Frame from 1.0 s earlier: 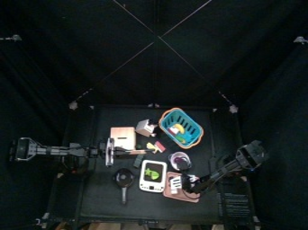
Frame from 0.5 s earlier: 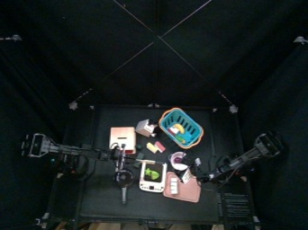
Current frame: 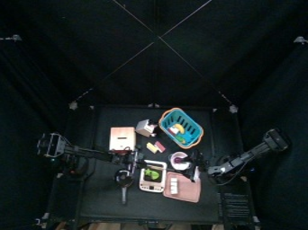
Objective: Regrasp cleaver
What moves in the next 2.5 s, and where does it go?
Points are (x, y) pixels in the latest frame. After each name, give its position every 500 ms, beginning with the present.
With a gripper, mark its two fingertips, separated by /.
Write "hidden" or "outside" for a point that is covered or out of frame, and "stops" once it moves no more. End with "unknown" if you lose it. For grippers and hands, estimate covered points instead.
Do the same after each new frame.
toy cleaver: (159, 167) (167, 170) stops
left gripper: (153, 167)/(154, 165) (160, 170)/(161, 168) (160, 170)/(161, 167) stops

